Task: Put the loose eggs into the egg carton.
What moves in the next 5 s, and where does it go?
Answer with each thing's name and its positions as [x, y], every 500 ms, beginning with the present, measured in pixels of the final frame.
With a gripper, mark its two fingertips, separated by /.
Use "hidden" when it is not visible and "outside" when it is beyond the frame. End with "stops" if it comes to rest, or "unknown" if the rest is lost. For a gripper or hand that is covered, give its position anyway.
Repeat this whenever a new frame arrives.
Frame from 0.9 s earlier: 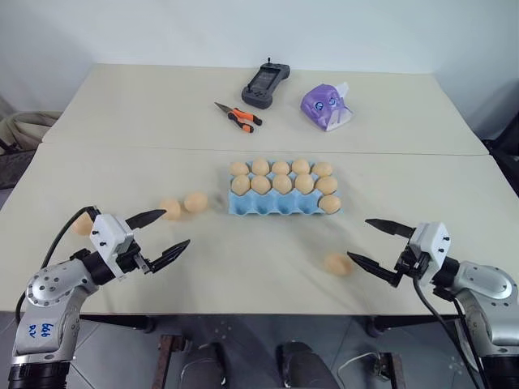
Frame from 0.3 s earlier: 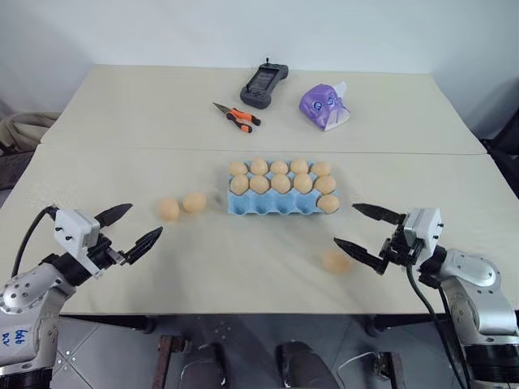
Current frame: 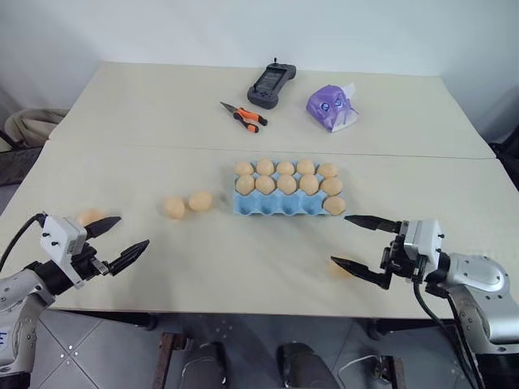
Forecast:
brown egg: [342, 267] [341, 266] [335, 255] [322, 232] [310, 209] [309, 202] stops
brown egg: [200, 201] [198, 202] [197, 202] [195, 202] [194, 202] [196, 202] [201, 200] [201, 195] [200, 190] [211, 175] [261, 179]
brown egg: [174, 207] [173, 208] [171, 209] [169, 209] [168, 210] [170, 209] [175, 206] [176, 203] [182, 196] [192, 183] [238, 186]
brown egg: [92, 220] [90, 221] [87, 223] [84, 224] [82, 226] [86, 223] hidden hidden [92, 218] stops
left gripper: [122, 217]/[150, 240] [181, 223]/[196, 259] [199, 225]/[211, 264] [194, 222]/[209, 258] [188, 220]/[207, 252] [154, 224]/[180, 250] [150, 194]/[181, 216] [177, 180]/[201, 203] [191, 181]/[209, 198] [204, 168]/[221, 185] [254, 170]/[268, 192]
right gripper: [344, 217]/[330, 257] [366, 238]/[354, 276] [353, 233]/[343, 268] [334, 212]/[322, 243] [315, 191]/[301, 218] [333, 206]/[321, 240] [351, 219]/[336, 252] [346, 223]/[331, 256] [342, 224]/[326, 256] [341, 225]/[325, 257] [348, 225]/[329, 257]

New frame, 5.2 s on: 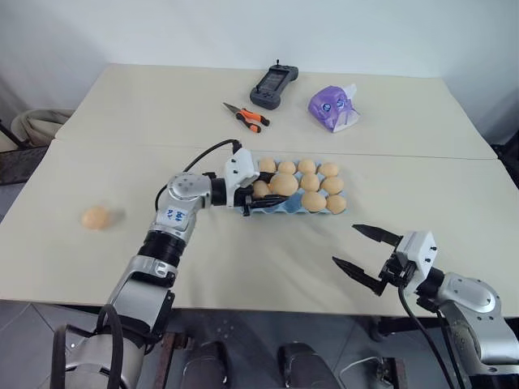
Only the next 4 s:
brown egg: [284, 184] [291, 201] [292, 201] [290, 201] [294, 202] [293, 202] [292, 203] [296, 203] [291, 202]
brown egg: [259, 190] [270, 200] [269, 201] [268, 201] [272, 202] [270, 202] [269, 203] [273, 203] [268, 203]
brown egg: [96, 217] [95, 218] [96, 217] hidden [98, 216] [96, 218] [114, 210] [202, 181] [242, 198]
left gripper: [277, 174]/[289, 198] [298, 168]/[308, 203] [222, 159]/[236, 192] [127, 181]/[160, 203] [48, 246]/[95, 242] [62, 216]/[103, 212] [107, 202]/[135, 201] [210, 169]/[222, 181] [250, 181]/[261, 204]
right gripper: [352, 225]/[332, 257] [357, 232]/[334, 262] [343, 221]/[324, 253] [333, 213]/[317, 247] [326, 208]/[313, 246] [312, 213]/[301, 252] [312, 218]/[300, 256] [346, 219]/[328, 252] [361, 221]/[338, 252]

